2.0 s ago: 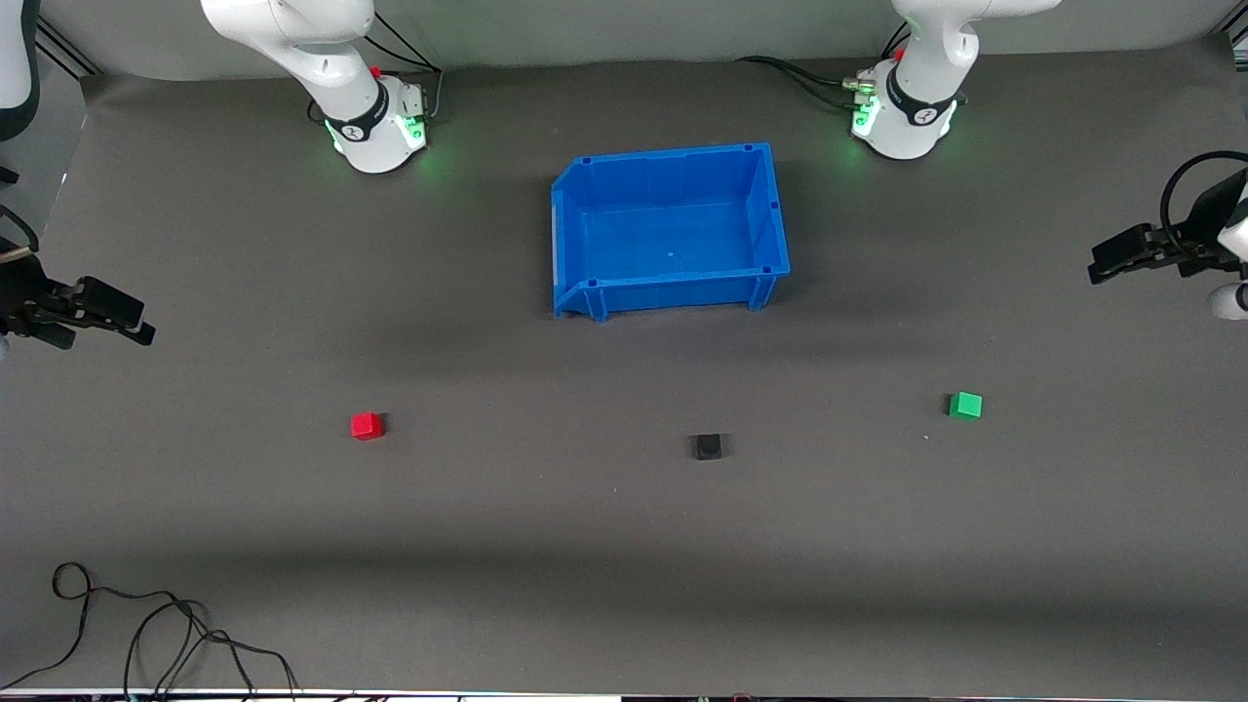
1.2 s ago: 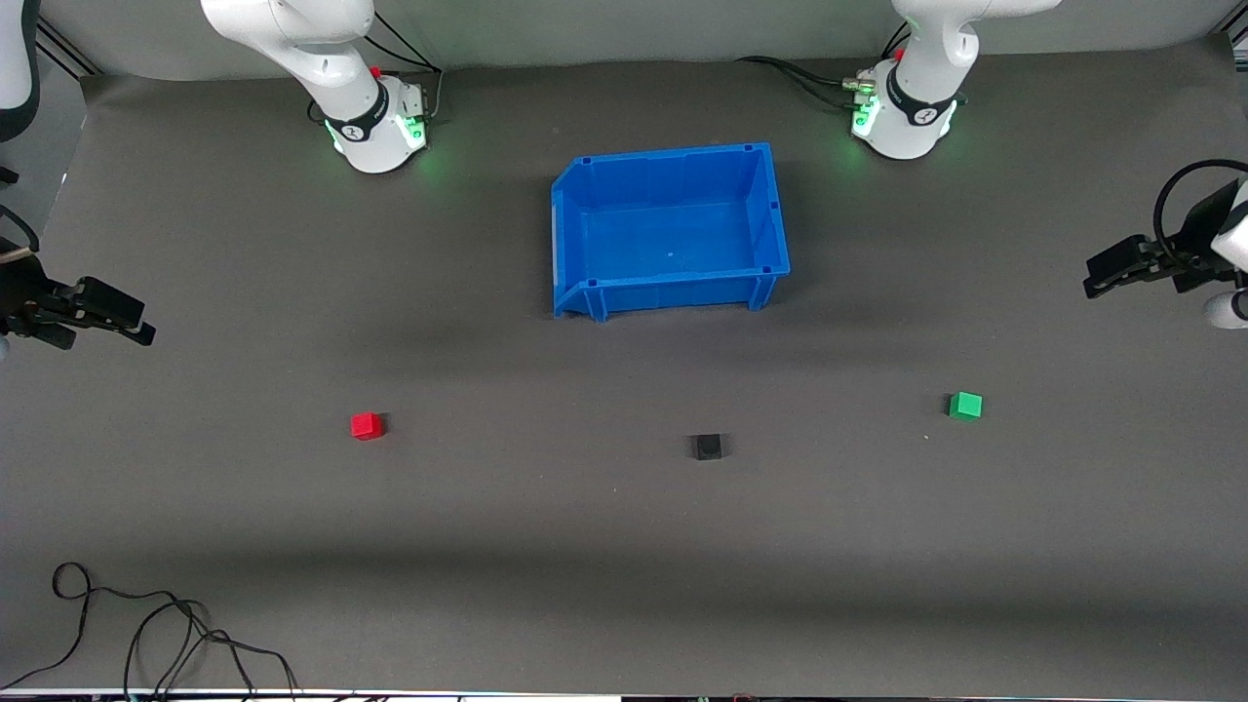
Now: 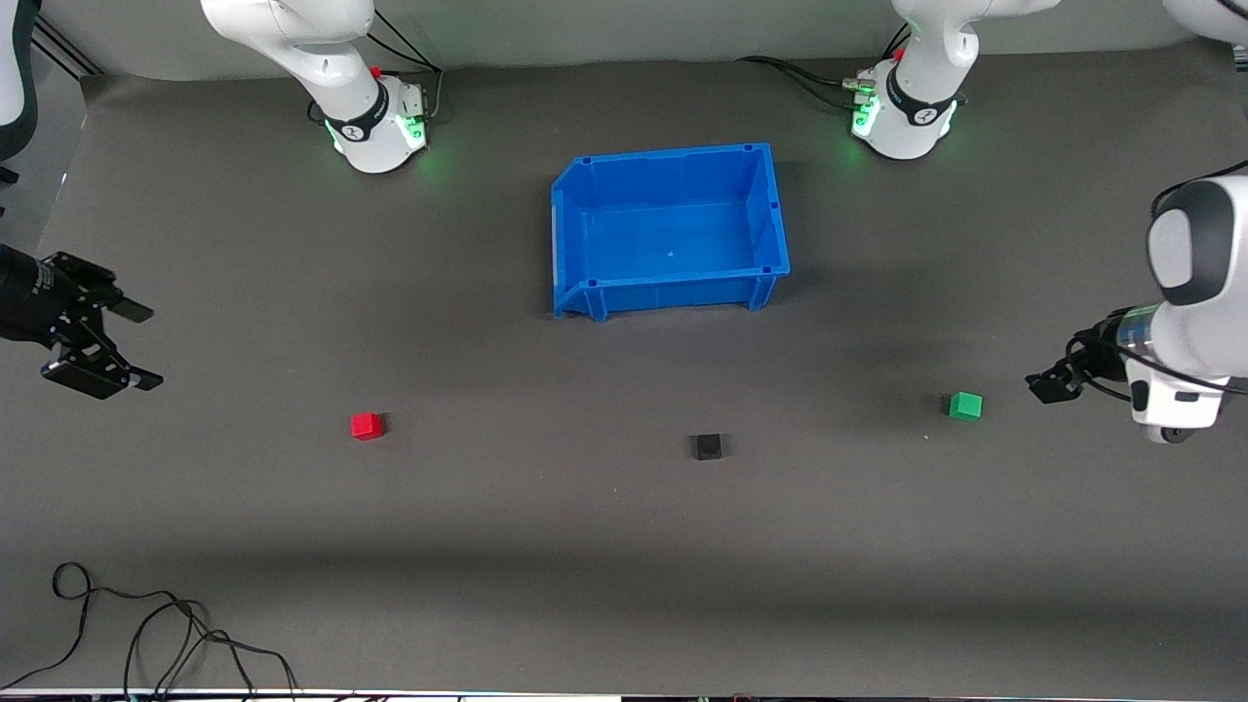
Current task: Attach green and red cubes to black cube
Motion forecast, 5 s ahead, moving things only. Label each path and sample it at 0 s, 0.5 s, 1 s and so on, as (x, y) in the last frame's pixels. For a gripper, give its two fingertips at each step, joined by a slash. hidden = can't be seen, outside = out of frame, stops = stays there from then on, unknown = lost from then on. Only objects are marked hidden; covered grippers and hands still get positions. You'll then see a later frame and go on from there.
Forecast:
red cube: (367, 425) (367, 425) (367, 425) (367, 425) (367, 425) (367, 425) (367, 425) (363, 431) (357, 440) (407, 468) (496, 474)
robot's left gripper: (1034, 381)/(1079, 341) (1013, 412)/(1029, 360) (974, 430)/(985, 382) (965, 433)/(975, 387) (968, 431)/(976, 392) (969, 429)/(976, 392) (971, 430)/(977, 395) (968, 422)/(972, 401) (972, 426)/(975, 406) (987, 433)/(990, 411) (959, 439)/(960, 416)
robot's right gripper: (147, 321)/(156, 382) (189, 322)/(189, 390) (253, 353)/(257, 417) (298, 386)/(301, 443) (335, 394)/(337, 445) (350, 399)/(352, 448) (357, 401)/(358, 447) (363, 416)/(364, 436) (356, 432)/(357, 453) (402, 459)/(401, 483) (494, 464)/(494, 488)

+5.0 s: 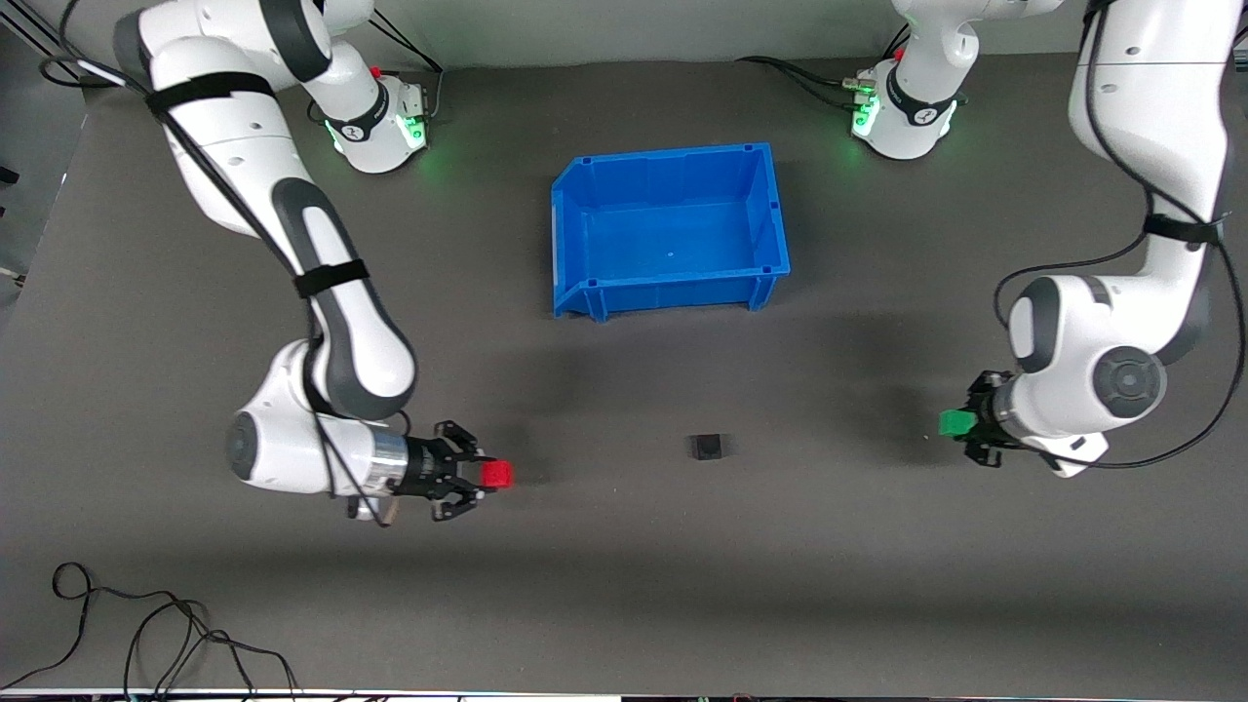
red cube: (495, 474) (551, 462) (600, 450) (628, 438) (652, 439) (665, 445) (672, 445) stops
green cube: (955, 423) (858, 438) (776, 450) (756, 448) (742, 443) (735, 442) (730, 443) stops
robot's left gripper: (960, 438)/(961, 415) (850, 454)/(851, 431) (786, 466)/(783, 444) (764, 464)/(761, 443) (746, 454)/(744, 432) (744, 456)/(741, 435) (734, 456)/(731, 435) (730, 455)/(727, 434) (729, 460)/(725, 429) (735, 467)/(729, 416) (796, 468)/(800, 410)
robot's right gripper: (492, 464)/(492, 488) (555, 462)/(557, 485) (596, 441)/(600, 463) (622, 424)/(627, 445) (647, 430)/(649, 452) (660, 439)/(661, 461) (671, 437)/(671, 459) (673, 434)/(674, 455) (674, 429)/(676, 456) (669, 427)/(670, 480) (560, 444)/(564, 504)

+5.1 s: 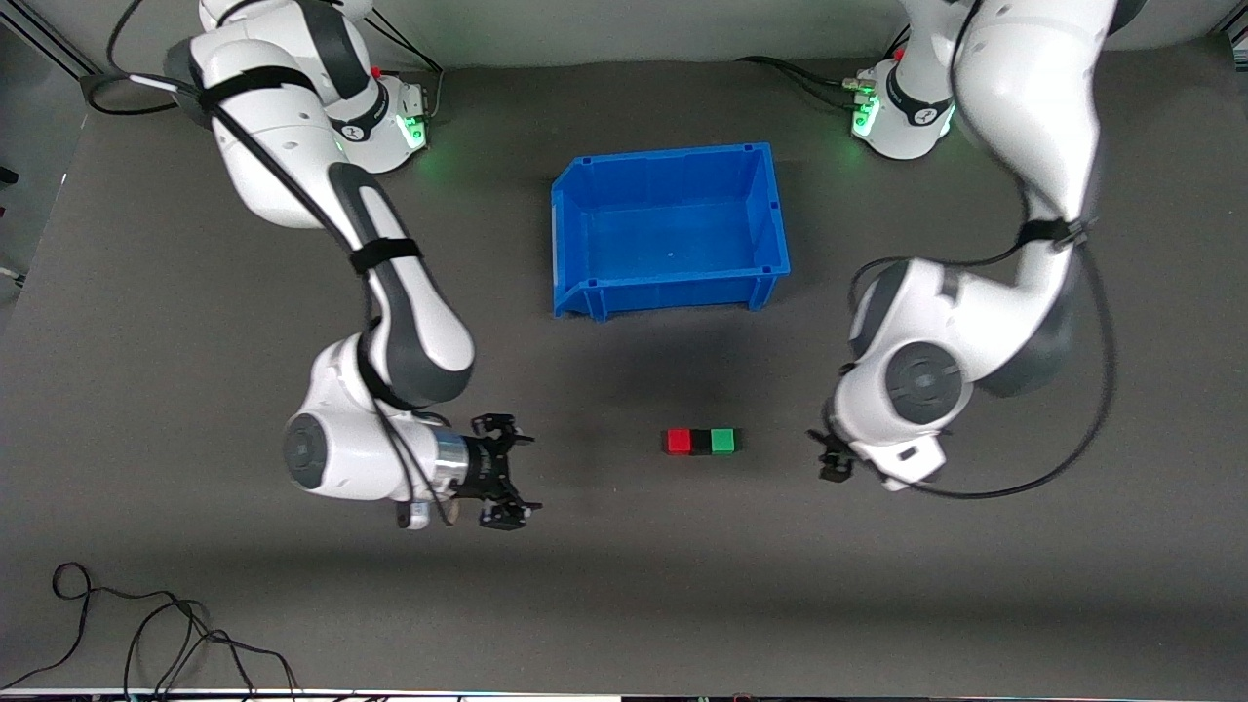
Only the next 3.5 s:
robot's left gripper: (826, 459)/(838, 399) (966, 409)/(1013, 363) (1012, 351)/(1088, 346) (1051, 322)/(1133, 323) (1085, 311)/(1172, 313) (1072, 316)/(1157, 317) stops
robot's right gripper: (530, 444)/(537, 504) (398, 416)/(414, 474) (243, 376)/(277, 423) (121, 348)/(174, 379) (85, 326)/(149, 339) (78, 327)/(148, 331) stops

